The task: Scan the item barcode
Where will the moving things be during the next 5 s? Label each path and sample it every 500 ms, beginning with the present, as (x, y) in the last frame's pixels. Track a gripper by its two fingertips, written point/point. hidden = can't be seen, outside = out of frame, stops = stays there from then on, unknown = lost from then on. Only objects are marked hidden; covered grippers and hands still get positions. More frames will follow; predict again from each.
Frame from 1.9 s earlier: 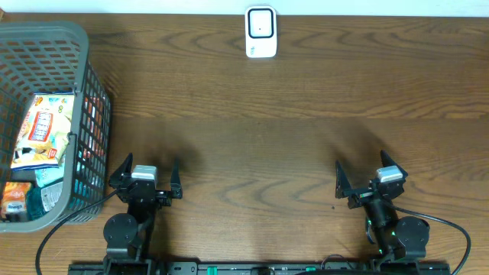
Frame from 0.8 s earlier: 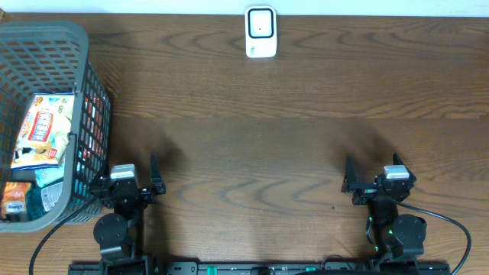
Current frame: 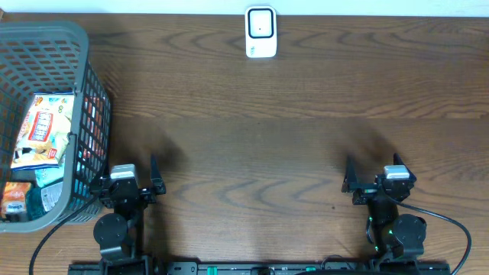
robot's left gripper: (109, 160)/(152, 156) (109, 160)/(152, 156) (109, 160)/(152, 156) (110, 163)/(152, 158) (102, 167)/(146, 160) (105, 158)/(148, 150) (128, 154)/(168, 152) (131, 152)/(170, 149) (115, 118)/(158, 114) (73, 84)/(117, 64) outside/(18, 77)

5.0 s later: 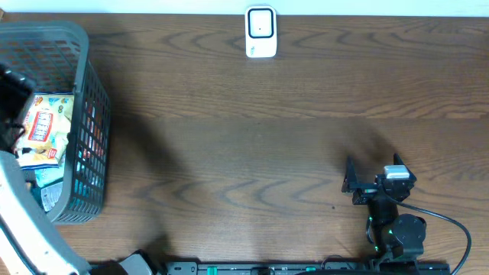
yellow and white snack bag: (44, 131) (44, 131) (44, 131) (44, 130) (44, 127) (45, 124) (23, 100) (30, 57) (149, 65) (213, 90) (228, 117)
robot's left gripper: outside/(18, 77) (19, 149)/(38, 112) (33, 168)/(50, 134) (30, 166)/(47, 132) (37, 170)/(54, 137) (47, 145)/(48, 144) (17, 127)/(18, 126) (6, 84)/(7, 82) (155, 74)/(156, 73) (209, 116)/(211, 116) (215, 130)/(217, 130)

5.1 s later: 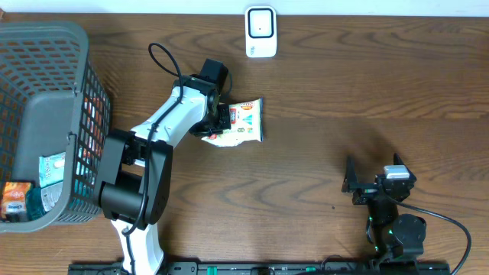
small light teal packet: (53, 168) (53, 168) (53, 168) (53, 168) hidden (53, 168) (53, 168) hidden hidden hidden (53, 105)
robot's left gripper: (216, 130)/(217, 130) (215, 129)/(217, 129) (200, 132)/(230, 128) (185, 63)/(227, 59) (22, 78)/(58, 41) (11, 140)/(20, 98) (53, 164)/(66, 130) (61, 171)/(75, 140) (58, 166)/(59, 163) (31, 136)/(33, 134) outside

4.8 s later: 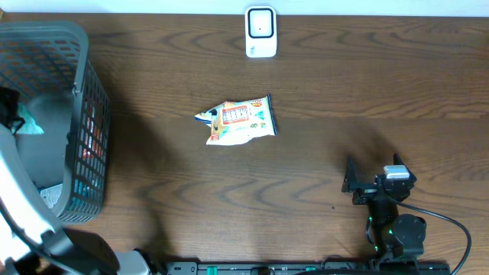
small light teal packet: (23, 119) (97, 83) (172, 47) (216, 81) (260, 116) (292, 144) (285, 140) (281, 137) stops
robot's left gripper: outside (12, 32)/(13, 29) (179, 41)/(182, 40) (249, 90)/(252, 90) (295, 121)/(298, 122) (296, 144)/(298, 146) (279, 134)/(305, 155) (281, 124)/(309, 145) (268, 103)/(299, 123) (227, 84)/(263, 98) (153, 85)/(196, 89)

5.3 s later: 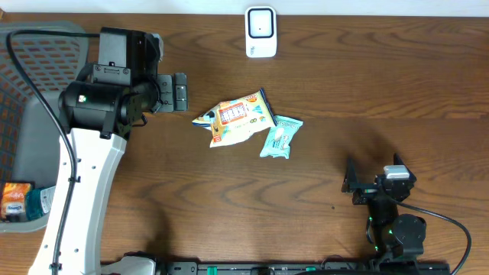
robot's left gripper: (140, 87)/(183, 88) (123, 74)/(167, 70) (59, 85)/(103, 66) outside/(19, 94) (2, 144)/(27, 103) (10, 146)/(35, 107) (19, 143)/(43, 106) (29, 176)/(44, 138) (39, 208)/(45, 171) (60, 218)/(64, 183) (58, 209)/(59, 186)

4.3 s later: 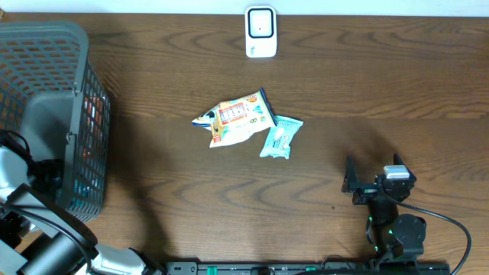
teal bottle with white label: hidden hidden hidden hidden hidden hidden (52, 163) (47, 155) (34, 136) (35, 130) (38, 107)
robot's left gripper: (54, 216)/(59, 180) (60, 211)/(61, 183) (58, 209)/(59, 186) (56, 208)/(58, 185) (60, 198)/(65, 175) (67, 190)/(75, 167) (53, 176)/(60, 151) (43, 168)/(49, 141) (32, 147)/(38, 120) (22, 136)/(29, 110) outside/(7, 111)

